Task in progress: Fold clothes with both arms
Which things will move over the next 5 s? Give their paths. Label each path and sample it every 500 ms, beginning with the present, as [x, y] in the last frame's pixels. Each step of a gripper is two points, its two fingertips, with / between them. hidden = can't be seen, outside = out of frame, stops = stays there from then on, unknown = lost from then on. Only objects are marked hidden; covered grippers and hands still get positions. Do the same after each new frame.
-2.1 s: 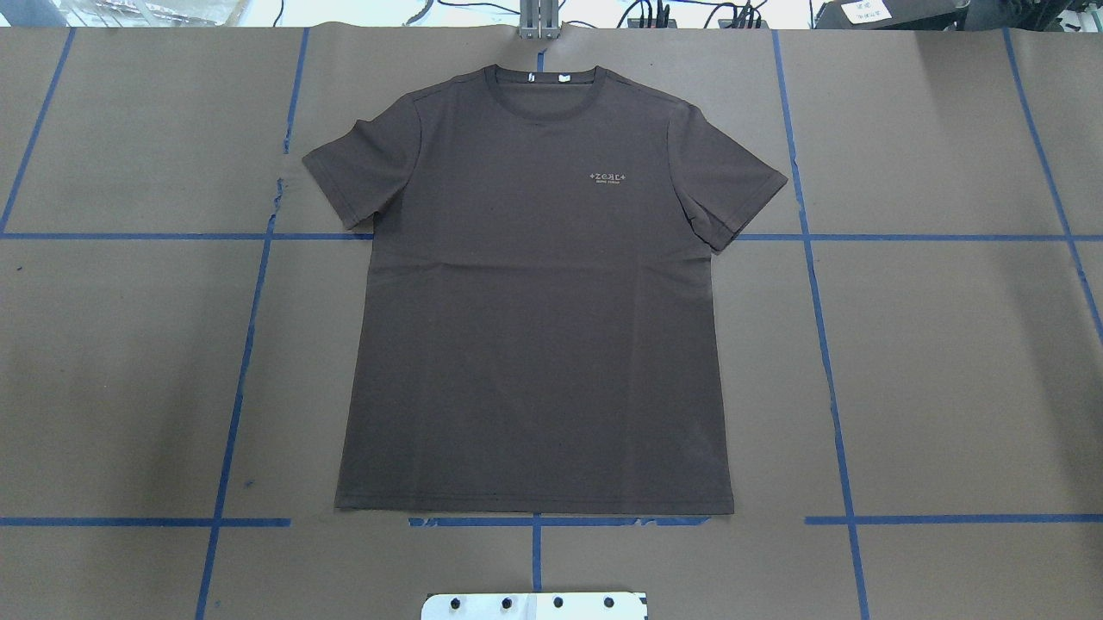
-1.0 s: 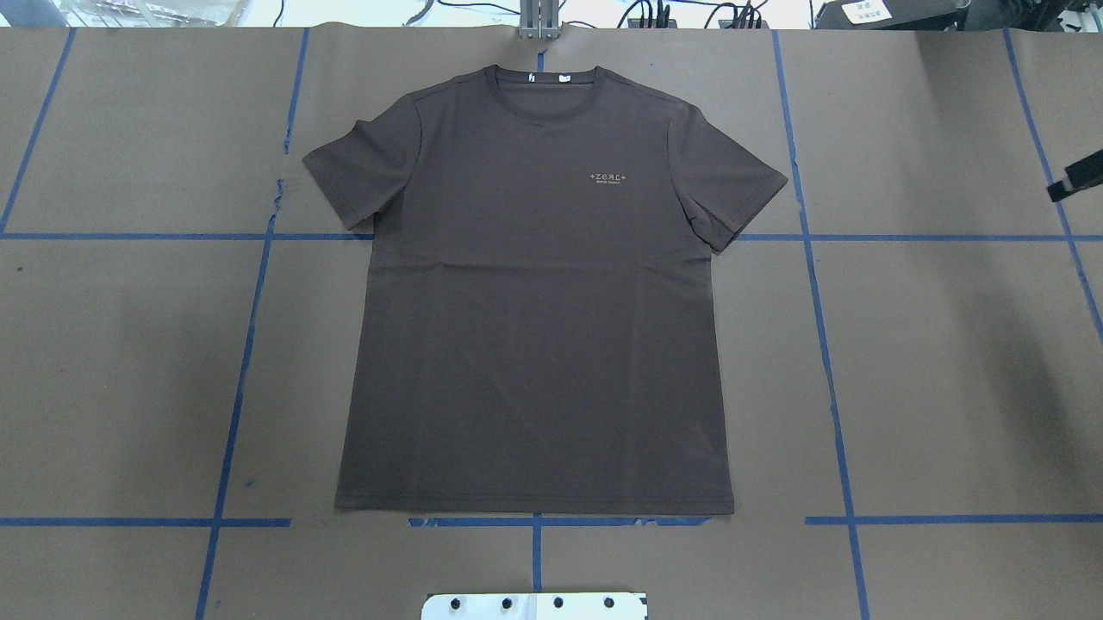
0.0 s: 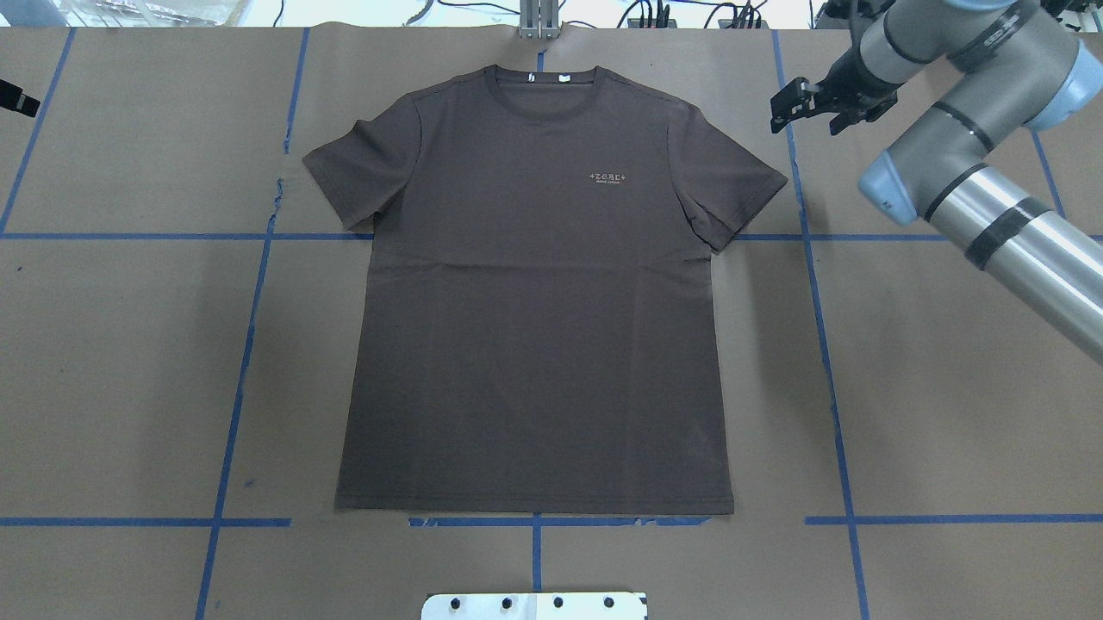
robot's left gripper: outside/[32, 109] outside/[34, 107] outside/[34, 107] outside/[32, 106] outside/[30, 101] outside/[29, 97] outside/[26, 93] outside/[32, 87] [74, 74]/[139, 79] [253, 154]/[312, 144] [285, 164]/[341, 154]
robot's right gripper: [777, 129]/[831, 130] [745, 170]/[798, 169] [751, 179]/[801, 178] [758, 182]/[791, 182] [770, 181]/[771, 181] [730, 156]/[731, 156] [627, 145]/[628, 145] [586, 161]/[599, 160] [590, 151]/[644, 150] [669, 153]/[730, 159] [672, 153]/[733, 159]

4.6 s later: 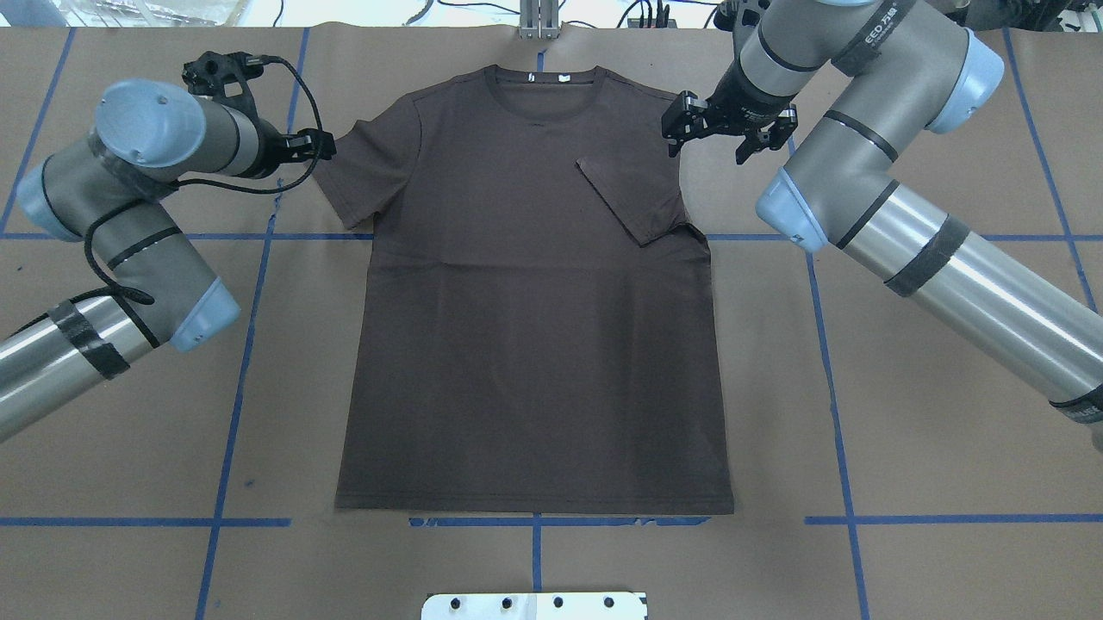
robot's left gripper: [269, 164]/[327, 153] [286, 164]/[341, 154] [287, 162]/[339, 154] [299, 160]/[334, 155] [302, 159]/[332, 155] [323, 153]/[325, 153] [370, 132]/[372, 132] [449, 128]/[450, 128] [469, 136]/[470, 136] [475, 138]/[478, 137] [466, 143]/[502, 127]

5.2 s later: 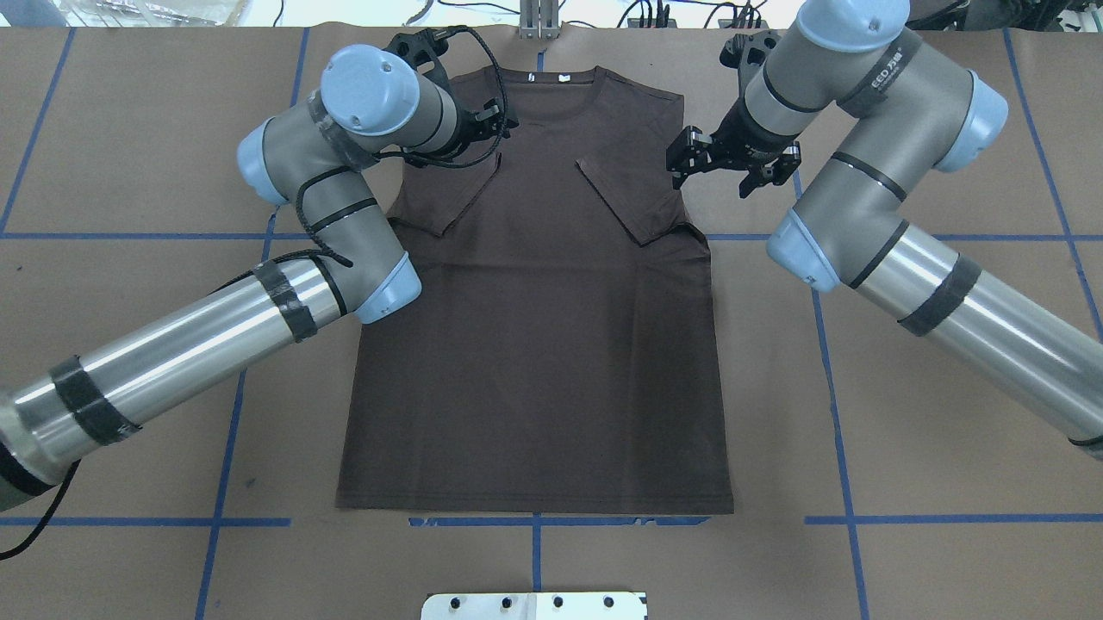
robot's left gripper: [452, 155]/[501, 135] [388, 186]/[448, 169] [360, 197]/[424, 182] [360, 196]/[425, 181] [360, 195]/[425, 180] [359, 194]/[425, 180] [360, 195]/[425, 180] [347, 206]/[412, 190] [313, 330]/[375, 304] [337, 461]/[395, 425] [331, 504]/[389, 468]
robot's right gripper: [677, 187]/[738, 195] [682, 291]/[745, 301] [695, 402]/[761, 415] [689, 458]/[755, 471] [688, 472]/[754, 484] [696, 487]/[741, 494] [715, 492]/[720, 493] [711, 491]/[713, 492] [696, 489]/[698, 489] [694, 482]/[696, 482] [694, 476]/[696, 476]

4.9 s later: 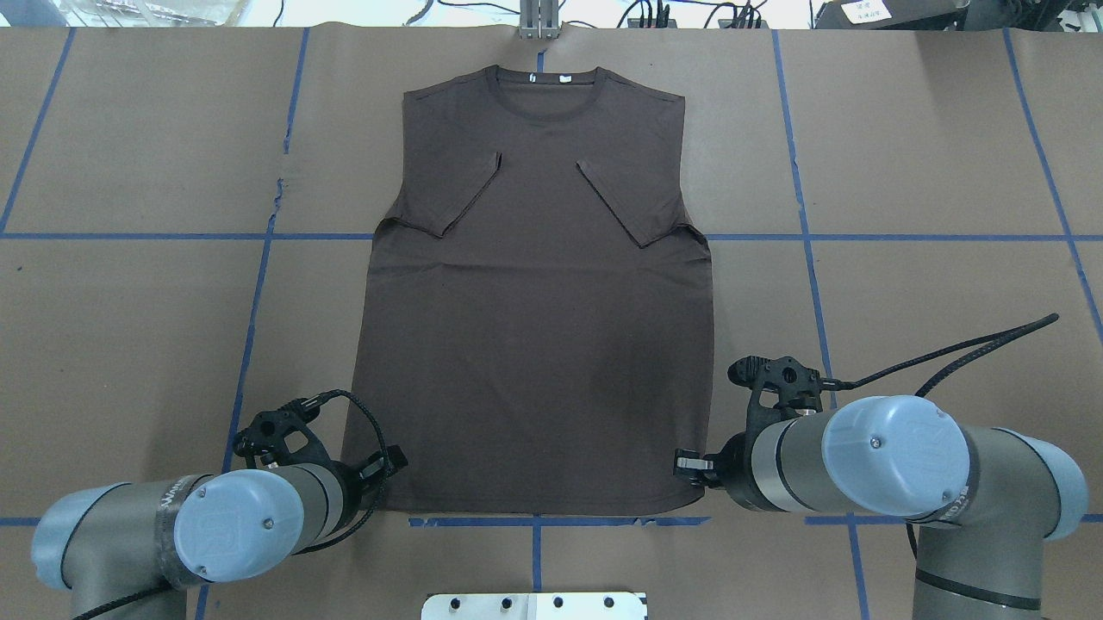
dark brown T-shirt: [536, 300] [536, 300] [536, 300] [536, 300] [535, 305] [533, 322] [546, 382] [550, 406] [547, 377] [543, 330] [541, 298]
robot's left gripper: [333, 502]/[391, 466] [320, 507]/[376, 473] [320, 506]/[370, 476] [336, 501]/[363, 485] [351, 494]/[352, 493] [337, 503]/[338, 502] [351, 589]/[353, 588] outside [375, 529]/[376, 529] [358, 382]/[360, 381] [359, 274]/[360, 274]
robot's right gripper: [694, 477]/[696, 477] [694, 471]/[695, 472] [697, 465]/[698, 465] [699, 460]/[701, 461] [702, 460]/[704, 460] [722, 467]/[724, 467] [763, 556]/[765, 556] [772, 574]/[775, 574] [768, 443]/[770, 443] [732, 301]/[734, 301] [704, 223]/[706, 223]

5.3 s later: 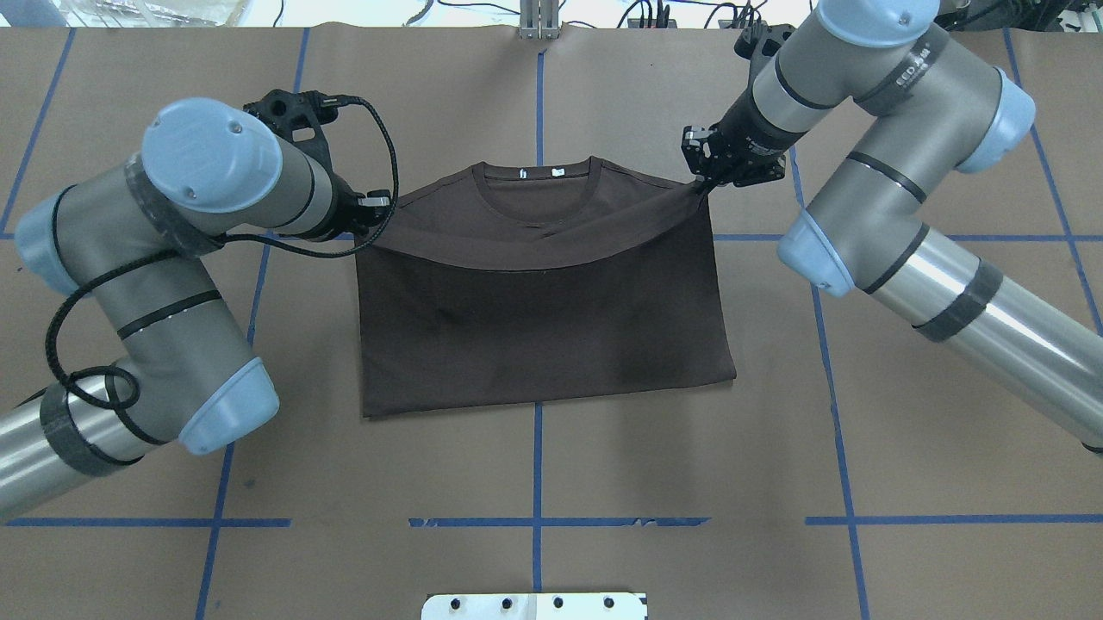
robot's left gripper: [360, 227]/[361, 226] [342, 197]/[343, 197] [351, 190]/[353, 190] [363, 185]/[364, 185] [364, 185]/[366, 184] [343, 185]/[389, 178] [341, 184]/[403, 174] [348, 186]/[409, 171] stops
robot's right gripper: [699, 191]/[701, 191] [699, 166]/[701, 166] [691, 153]/[693, 154] [685, 150]/[687, 150] [685, 151]/[688, 152] [662, 146]/[704, 158] [657, 236]/[715, 252] [679, 297]/[737, 311] [679, 314]/[736, 326] [689, 324]/[732, 333] [712, 336]/[712, 336]

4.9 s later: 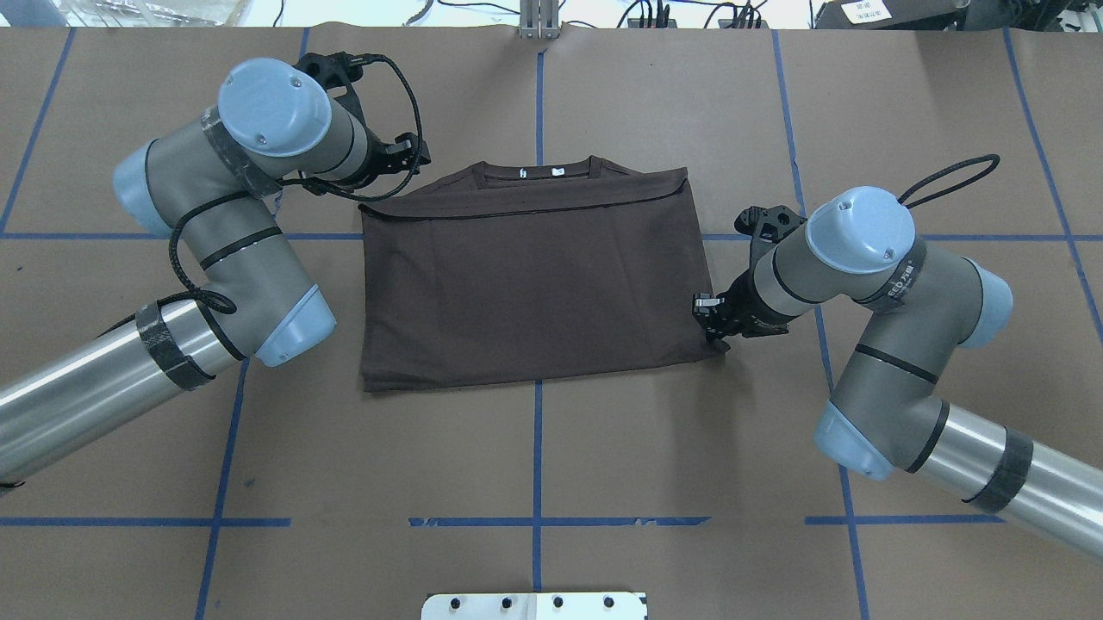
dark brown T-shirt: [541, 277] [588, 323] [630, 375] [670, 432] [674, 437] [674, 437] [674, 437] [674, 437] [674, 437] [673, 433] [597, 379]
robot's left gripper: [353, 185]/[414, 168] [354, 185]/[414, 167] [352, 186]/[412, 169] [370, 210]/[430, 193] [424, 357]/[484, 327] [450, 460]/[506, 427] [449, 467]/[503, 436] [449, 467]/[496, 438] [472, 452]/[475, 451] [466, 425]/[468, 424] [413, 301]/[415, 300]
robot's right gripper: [709, 334]/[713, 334] [749, 397]/[750, 397] [817, 571]/[819, 571] [805, 611]/[846, 608] [767, 460]/[835, 467] [764, 405]/[830, 417] [758, 401]/[824, 413] [758, 397]/[824, 410] stops

